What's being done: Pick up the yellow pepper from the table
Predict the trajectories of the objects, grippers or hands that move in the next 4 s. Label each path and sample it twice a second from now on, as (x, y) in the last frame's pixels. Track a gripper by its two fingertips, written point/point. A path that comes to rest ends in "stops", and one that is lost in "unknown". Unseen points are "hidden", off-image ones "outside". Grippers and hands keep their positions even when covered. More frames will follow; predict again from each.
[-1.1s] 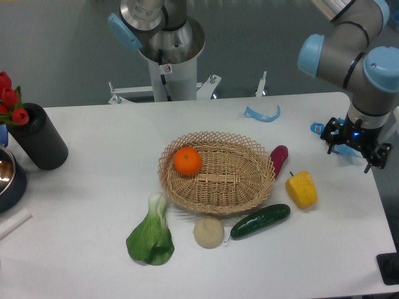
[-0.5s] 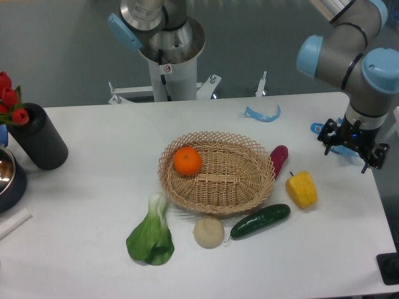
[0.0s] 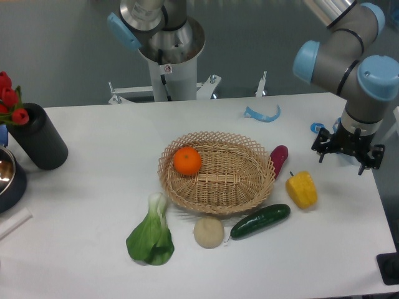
yellow bell pepper: (302, 189) (302, 189) (302, 189) (302, 189) (302, 189) (302, 189) (306, 189) (321, 188) (337, 186)
gripper: (358, 171)/(322, 160) (354, 186)/(317, 184) (344, 188)/(308, 192) (330, 195)/(297, 205) (326, 195)/(294, 205) (322, 196)/(294, 205) (316, 198)/(305, 202) (323, 201)/(318, 202) (344, 198)/(338, 199)

